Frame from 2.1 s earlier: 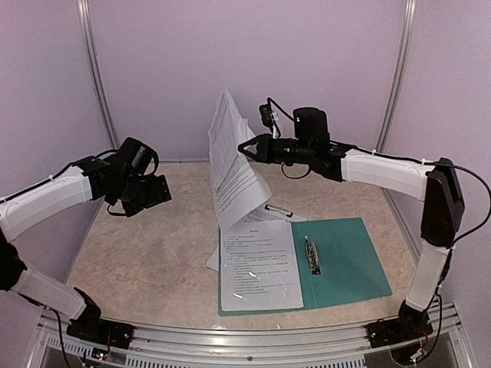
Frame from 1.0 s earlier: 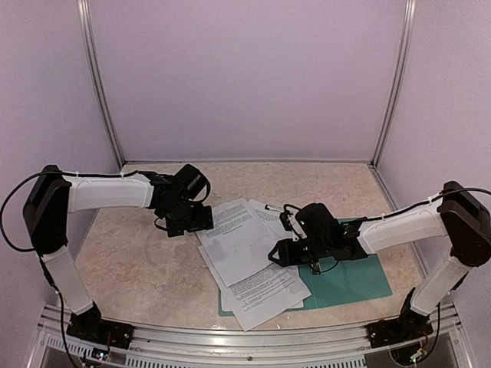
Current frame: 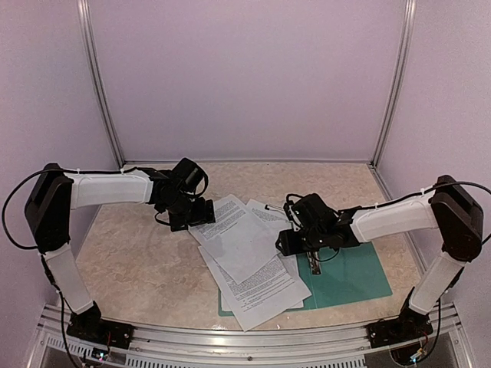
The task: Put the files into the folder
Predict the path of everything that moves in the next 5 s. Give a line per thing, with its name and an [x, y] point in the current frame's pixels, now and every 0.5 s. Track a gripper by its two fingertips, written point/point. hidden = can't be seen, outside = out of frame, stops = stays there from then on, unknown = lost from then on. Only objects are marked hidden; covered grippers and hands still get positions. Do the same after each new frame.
white sheets with half-page text: [234, 237] [234, 237] [234, 237] [234, 237] [236, 239] [246, 253] [252, 274] stops
robot's right gripper: [277, 245]/[292, 242] [280, 244]/[295, 244] [279, 238]/[292, 239] [281, 241]/[288, 241] [284, 238]/[285, 238] [291, 261]/[292, 261] [302, 279]/[302, 279] [304, 279]/[305, 279] [298, 282]/[298, 282] [294, 286]/[294, 286] [297, 287]/[297, 287]

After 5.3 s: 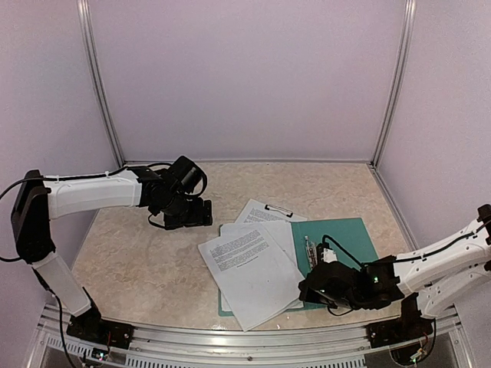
robot's left gripper: [184, 224]/[212, 221] [184, 225]/[212, 222] [182, 236]/[211, 230] [196, 265]/[219, 253] [208, 276]/[228, 262] [214, 280]/[232, 265] [220, 279]/[235, 265] [214, 278]/[229, 265] [216, 277]/[231, 264] stops
robot's right gripper: [300, 285]/[300, 286] [295, 287]/[307, 289] [287, 276]/[315, 277] [280, 255]/[305, 250] [269, 257]/[290, 250] [267, 259]/[286, 253] [269, 265]/[287, 259] [266, 265]/[283, 260] [268, 260]/[287, 254] [269, 260]/[288, 253] [265, 262]/[283, 257]

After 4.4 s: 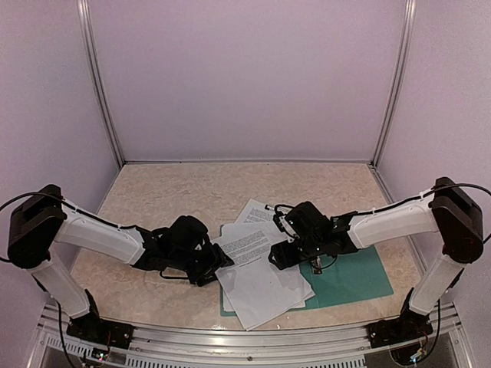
white sheets with half-page text: [257, 274] [255, 274] [252, 274] [252, 274] [253, 272] [254, 268] [257, 249] [260, 223] [253, 216] [244, 212] [245, 213]
white sheets with full-page text: [258, 275] [256, 275] [253, 275] [253, 274] [254, 273] [255, 269] [258, 250] [261, 225] [253, 217] [244, 214] [245, 215]
robot's left gripper: [218, 276]/[232, 262] [219, 275]/[232, 262] [213, 274]/[224, 263] [217, 271]/[225, 263] [221, 266]/[225, 263] [225, 256]/[225, 256] [231, 237]/[231, 237] [250, 202]/[250, 202] [238, 204]/[238, 204] [231, 196]/[231, 196] [230, 193]/[230, 193]
robot's right gripper: [270, 258]/[289, 252] [266, 262]/[283, 257] [264, 261]/[281, 258] [264, 261]/[281, 258] [264, 261]/[281, 258] [264, 263]/[284, 258] [270, 247]/[295, 239] [293, 220]/[320, 217] [292, 222]/[311, 220] [276, 220]/[286, 217] [272, 219]/[274, 214]

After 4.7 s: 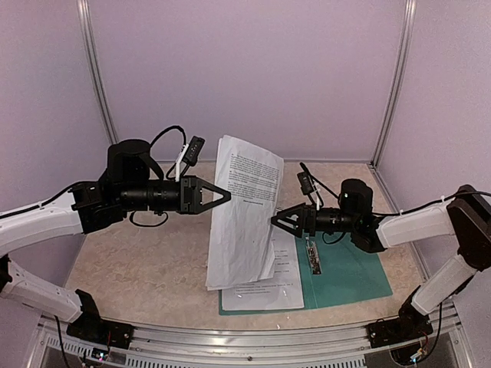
white sheets with half-page text: [244, 213] [247, 213] [249, 213] [252, 213] [250, 214] [248, 216] [246, 217] [247, 217] [264, 210] [307, 200] [315, 202]
white sheets with full-page text: [244, 215] [247, 215] [249, 215] [252, 215] [250, 216] [248, 217] [246, 219] [247, 218] [263, 211] [307, 201] [316, 204]
robot's left gripper: [230, 195]/[230, 195] [230, 191]/[230, 191] [227, 193]/[227, 193] [224, 194]/[224, 194] [221, 197]/[221, 197] [218, 199]/[218, 199] [216, 200]/[216, 200] [215, 201]/[215, 201] [213, 205]/[224, 201] [227, 229]/[248, 231] [216, 235]/[237, 235]
robot's right gripper: [273, 219]/[278, 215] [272, 217]/[273, 213] [273, 215]/[270, 213] [274, 214]/[273, 214] [275, 217]/[274, 216] [276, 217]/[276, 216] [277, 216]/[276, 215] [277, 216]/[277, 216] [288, 211]/[288, 211] [329, 188]/[329, 188] [331, 198]/[331, 199]

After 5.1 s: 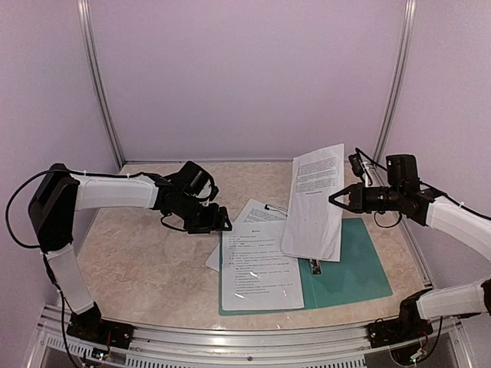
white sheets with half-page text: [315, 204] [313, 203] [313, 205] [312, 207] [311, 209] [311, 209] [315, 205] [315, 214] [308, 228] [304, 244] [305, 260]
white sheets with full-page text: [315, 205] [314, 205] [314, 206] [313, 208] [312, 210] [312, 209] [316, 206] [315, 215] [309, 229] [305, 245] [306, 261]
green folder: [300, 265] [300, 265] [300, 265] [301, 265] [298, 264] [287, 262] [267, 262] [252, 263] stops
clipboard with printed page: [257, 242] [257, 242] [257, 242] [257, 242] [257, 242] [256, 242] [242, 235] [232, 230] stops
robot's left gripper: [211, 231]/[231, 229] [214, 234]/[227, 229] [221, 233]/[230, 228] [222, 232]/[226, 230] [224, 230]/[224, 230] [211, 213]/[211, 213] [190, 213]/[190, 213] [175, 218]/[176, 218] [163, 214]/[181, 214] [161, 204]/[181, 206] [165, 204]/[185, 207]
robot's right gripper: [331, 199]/[331, 199] [329, 198]/[330, 198] [329, 200]/[329, 201] [329, 202]/[329, 202] [329, 204]/[329, 205] [330, 203]/[330, 203] [331, 196]/[331, 196] [330, 202]/[330, 203] [316, 209]/[316, 209] [327, 240]/[327, 240] [327, 250]/[328, 251]

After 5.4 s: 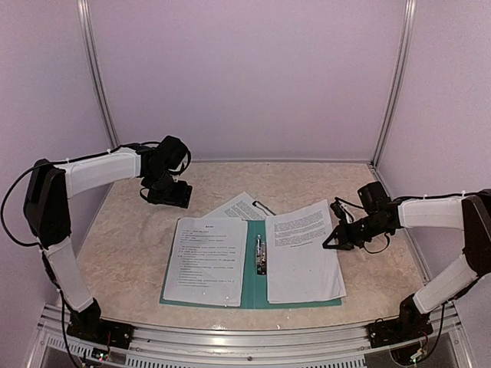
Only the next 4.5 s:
white sheets with half-page text: [303, 255] [300, 254] [301, 239] [299, 242] [297, 246] [296, 248] [294, 250] [293, 252] [293, 255] [294, 257]
white sheets with full-page text: [304, 255] [301, 255] [302, 240] [300, 243] [298, 246] [297, 249] [295, 251] [294, 253] [294, 256] [295, 258]
robot's right gripper: [324, 245]/[324, 245] [320, 245]/[320, 245] [320, 231]/[321, 231] [319, 233]/[319, 233] [317, 237]/[317, 237] [315, 238]/[315, 238] [313, 243]/[313, 243] [312, 242]/[312, 242] [313, 247]/[315, 247] [313, 251]/[317, 251]

